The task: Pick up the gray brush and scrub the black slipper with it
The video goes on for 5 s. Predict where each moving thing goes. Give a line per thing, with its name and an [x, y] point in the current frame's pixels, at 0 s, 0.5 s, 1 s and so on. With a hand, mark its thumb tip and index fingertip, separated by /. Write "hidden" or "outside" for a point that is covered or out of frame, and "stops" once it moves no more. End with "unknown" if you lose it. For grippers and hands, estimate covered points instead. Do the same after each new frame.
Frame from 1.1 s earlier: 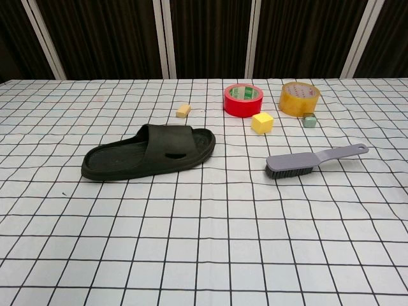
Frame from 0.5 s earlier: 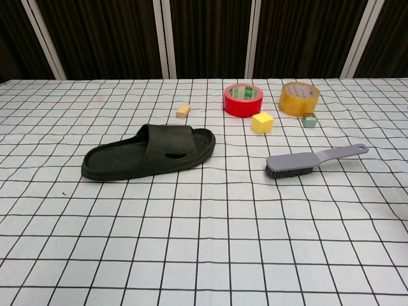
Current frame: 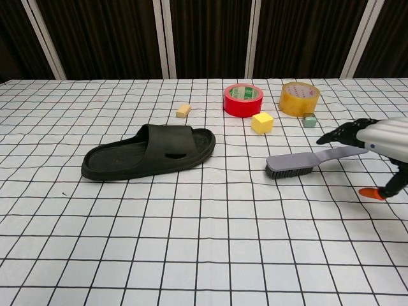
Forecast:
gray brush: [311, 161] [311, 161] [311, 161] [311, 161] [310, 163] [310, 161] [310, 163] [297, 152] [258, 142] [206, 143] [191, 133]
right robot hand: [360, 191]/[317, 142] [336, 175]/[301, 141] [314, 177]/[280, 148] [307, 178]/[277, 156] [300, 178]/[277, 161] [298, 175]/[280, 161] [295, 175]/[276, 157] [282, 166]/[263, 148] [246, 155]/[226, 136] [198, 157]/[177, 137] [187, 145]/[165, 124]

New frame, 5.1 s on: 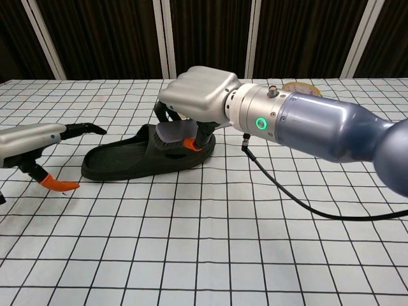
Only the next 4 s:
gray brush: [188, 131] [168, 128] [163, 133] [175, 131] [171, 136] [165, 137] [181, 129] [231, 106] [333, 137]
right robot hand: [185, 142]/[163, 122] [164, 140]/[142, 119] [158, 144]/[138, 123] [171, 141]/[154, 122] [168, 147]/[149, 127] [163, 148]/[143, 129] [180, 138]/[162, 119] [222, 117]/[208, 94] [323, 147]/[306, 127]
left robot hand: [78, 185]/[106, 133] [96, 194]/[124, 150] [97, 196]/[125, 153] [96, 196]/[124, 154] [95, 195]/[123, 153] [94, 194]/[123, 153] [92, 193]/[121, 151] [90, 182]/[120, 114] outside

